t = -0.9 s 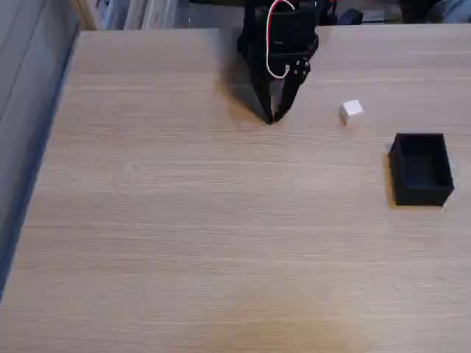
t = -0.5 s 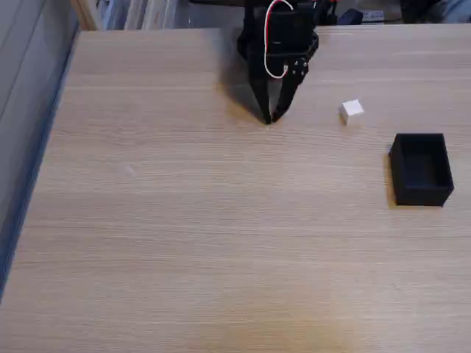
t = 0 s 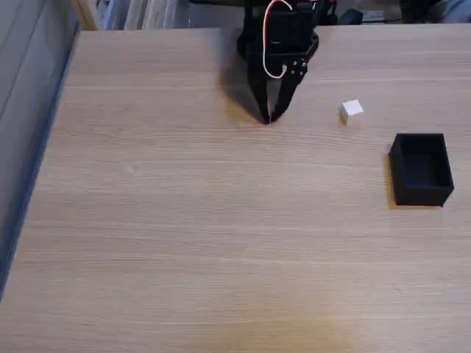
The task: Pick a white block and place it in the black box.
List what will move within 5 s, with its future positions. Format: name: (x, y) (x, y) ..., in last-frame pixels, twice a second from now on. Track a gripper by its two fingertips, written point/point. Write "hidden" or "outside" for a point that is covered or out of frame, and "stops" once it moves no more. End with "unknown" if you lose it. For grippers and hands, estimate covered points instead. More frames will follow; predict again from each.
white block: (352, 113) (352, 113) (352, 113) (352, 113) (352, 113) (352, 113) (352, 113) (352, 113) (352, 113) (350, 113) (355, 100)
gripper: (272, 121)/(272, 121) (272, 121)/(272, 121) (272, 121)/(272, 121) (283, 93)/(294, 93) (301, 74)/(329, 71) (329, 88)/(356, 82) (339, 98)/(363, 93) (339, 108)/(365, 103) (338, 114)/(363, 111) (337, 118)/(360, 115) (340, 110)/(351, 106)

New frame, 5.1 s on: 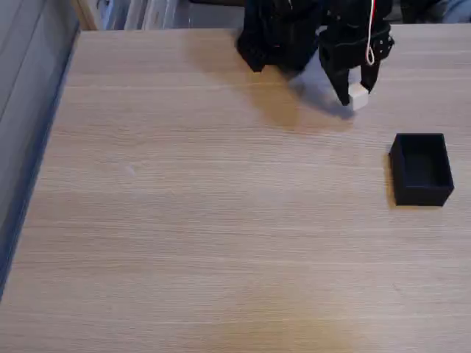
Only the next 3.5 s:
white block: (357, 96) (428, 92) (444, 140) (434, 145) (419, 160) stops
gripper: (348, 105)/(359, 100) (418, 98)/(428, 91) (437, 152)/(447, 145) (425, 156)/(439, 148) (407, 141)/(407, 141) (305, 132)/(305, 132) (278, 122)/(278, 122) (278, 121)/(278, 121)

